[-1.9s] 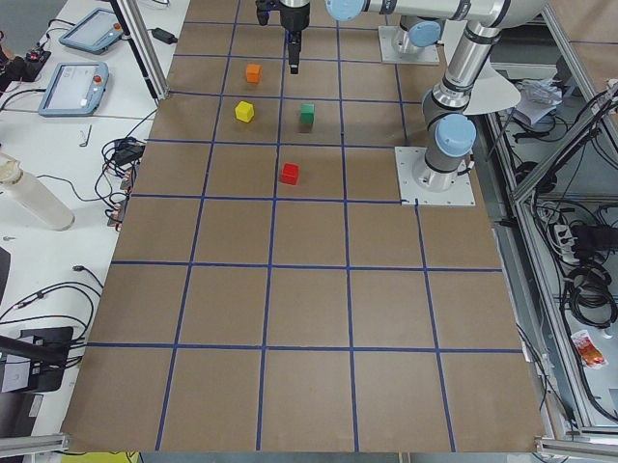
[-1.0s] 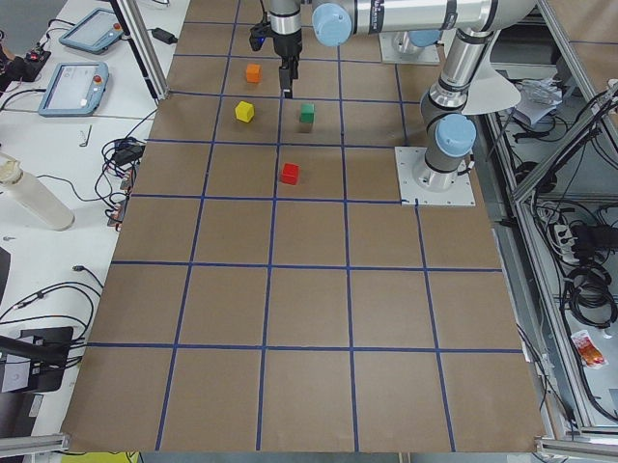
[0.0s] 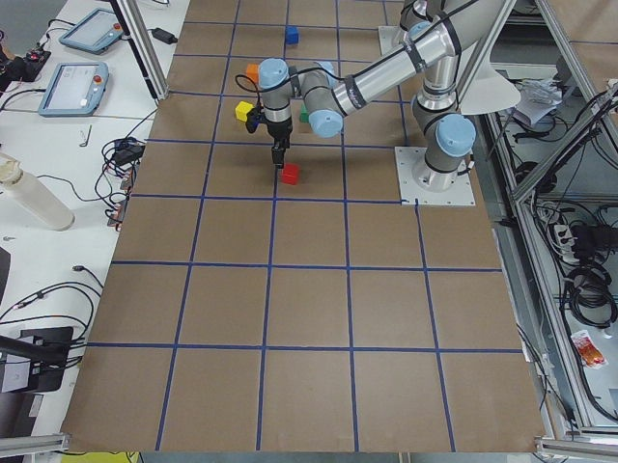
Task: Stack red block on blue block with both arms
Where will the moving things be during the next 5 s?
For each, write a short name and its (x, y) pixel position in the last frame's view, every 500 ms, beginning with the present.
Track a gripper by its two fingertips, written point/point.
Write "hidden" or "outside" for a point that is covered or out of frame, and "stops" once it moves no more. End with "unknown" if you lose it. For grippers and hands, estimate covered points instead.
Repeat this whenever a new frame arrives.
red block: (290, 174) (290, 174) (288, 163) (283, 131) (278, 100) (278, 89) (280, 92) stops
robot's left gripper: (281, 169)/(287, 150) (286, 181)/(291, 162) (285, 181)/(288, 169) (269, 152)/(273, 141) (268, 102)/(270, 92) (278, 91)/(279, 82) (281, 97)/(282, 88) (272, 93)/(275, 77) (264, 82)/(269, 66) (278, 78)/(284, 60) (285, 72)/(288, 53)
robot's right gripper: outside outside outside outside outside outside outside outside outside (283, 11)/outside (277, 45)/(281, 33)

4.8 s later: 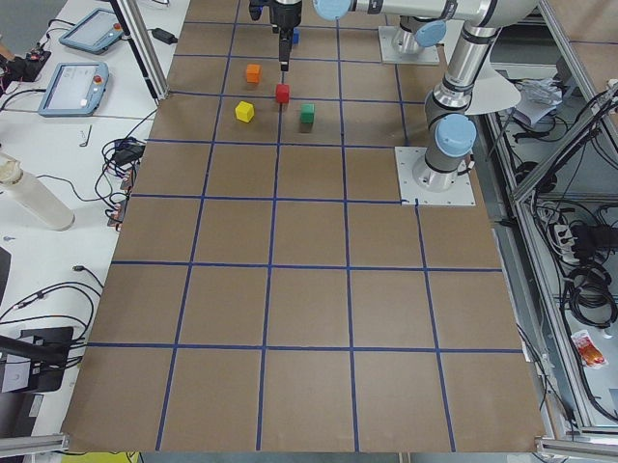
red block: (282, 94) (282, 94) (282, 94) (282, 94) (282, 94) (279, 75) (276, 54) hidden hidden hidden hidden
robot's right gripper: (277, 33)/(280, 21) (278, 65)/(282, 52) (279, 85)/(283, 71) (281, 95)/(285, 82) (283, 99)/(286, 86) (282, 95)/(284, 86) (275, 67)/(278, 59) (282, 31)/(284, 24) (292, 20)/(291, 13) (291, 24)/(289, 18) (291, 28)/(289, 21)

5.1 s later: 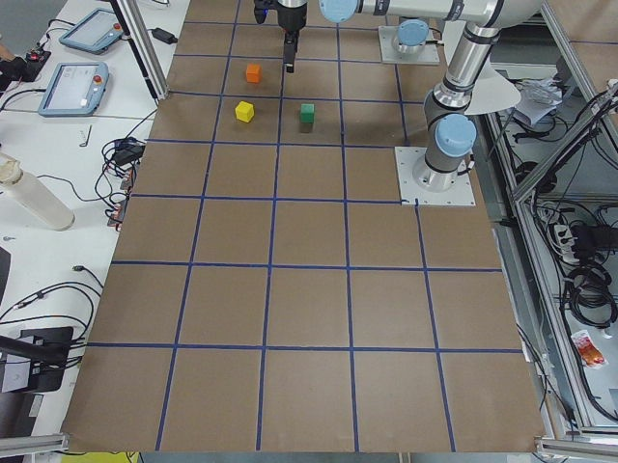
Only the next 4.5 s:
robot's right gripper: (291, 28)/(289, 21) (292, 27)/(289, 20) (293, 28)/(290, 21) (294, 28)/(291, 22) (293, 28)/(291, 21) (296, 28)/(292, 17) (295, 18)/(291, 6) outside outside outside

